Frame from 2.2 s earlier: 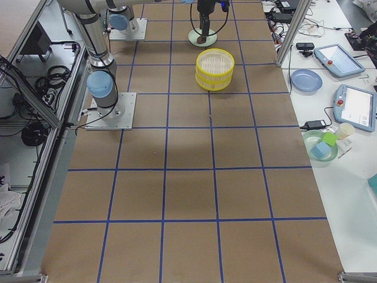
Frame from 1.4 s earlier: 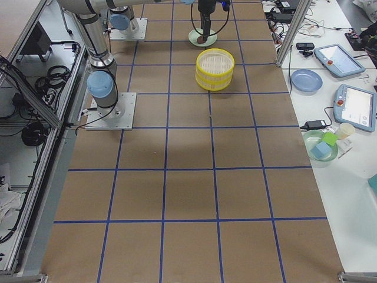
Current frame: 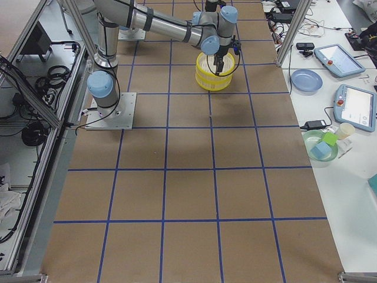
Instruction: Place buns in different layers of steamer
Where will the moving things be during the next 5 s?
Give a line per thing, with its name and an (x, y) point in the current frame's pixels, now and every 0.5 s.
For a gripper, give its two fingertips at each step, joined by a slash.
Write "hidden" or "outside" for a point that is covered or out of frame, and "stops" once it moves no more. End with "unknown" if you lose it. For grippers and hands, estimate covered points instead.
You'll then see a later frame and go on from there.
yellow steamer layer: (215, 65) (215, 65) (215, 65) (215, 65) (215, 72) (212, 87) (211, 89) stops
robot's left gripper: (206, 26)/(208, 31) (204, 28)/(206, 34) (204, 30)/(205, 36) (204, 33)/(205, 36) (204, 33)/(205, 35) (207, 31)/(207, 31) (215, 23)/(215, 23) (214, 33)/(214, 34) (210, 52)/(210, 52) (208, 60)/(209, 61) (207, 57)/(210, 62)
robot's right gripper: (215, 64)/(216, 74) (215, 74)/(215, 80) (215, 76)/(215, 77) (215, 71)/(215, 72) (217, 87)/(217, 88) (214, 100)/(214, 101) stops

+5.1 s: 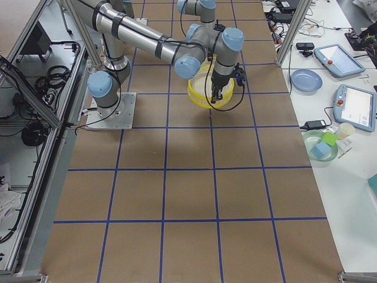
yellow steamer layer: (210, 90) (210, 90) (211, 86) (213, 74) (216, 64) stops
robot's left gripper: (208, 56)/(210, 62) (214, 39)/(216, 45) (210, 28)/(212, 35) (203, 31)/(205, 38) (199, 34)/(202, 42) (200, 39)/(201, 42) (206, 35)/(206, 36) (212, 27)/(212, 27) (212, 25)/(212, 25) (210, 34)/(211, 34) (210, 48)/(210, 49)
robot's right gripper: (213, 102)/(213, 103) (213, 102)/(213, 103) (213, 101)/(214, 102) (215, 89)/(215, 90) (216, 76)/(216, 77) (214, 75)/(214, 76) (214, 76)/(214, 77) (215, 78)/(215, 78) (218, 68)/(218, 74) (215, 46)/(215, 57) (212, 43)/(212, 54)

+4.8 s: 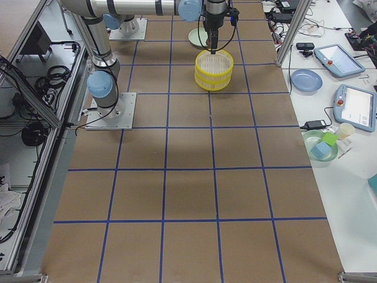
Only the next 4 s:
brown bun: (210, 42) (210, 53) (210, 57) (210, 58) stops
robot's left gripper: (210, 42)/(211, 43) (210, 53)/(211, 53) (209, 53)/(214, 55) (210, 42)/(218, 45) (212, 17)/(216, 23) outside/(212, 2) outside outside outside

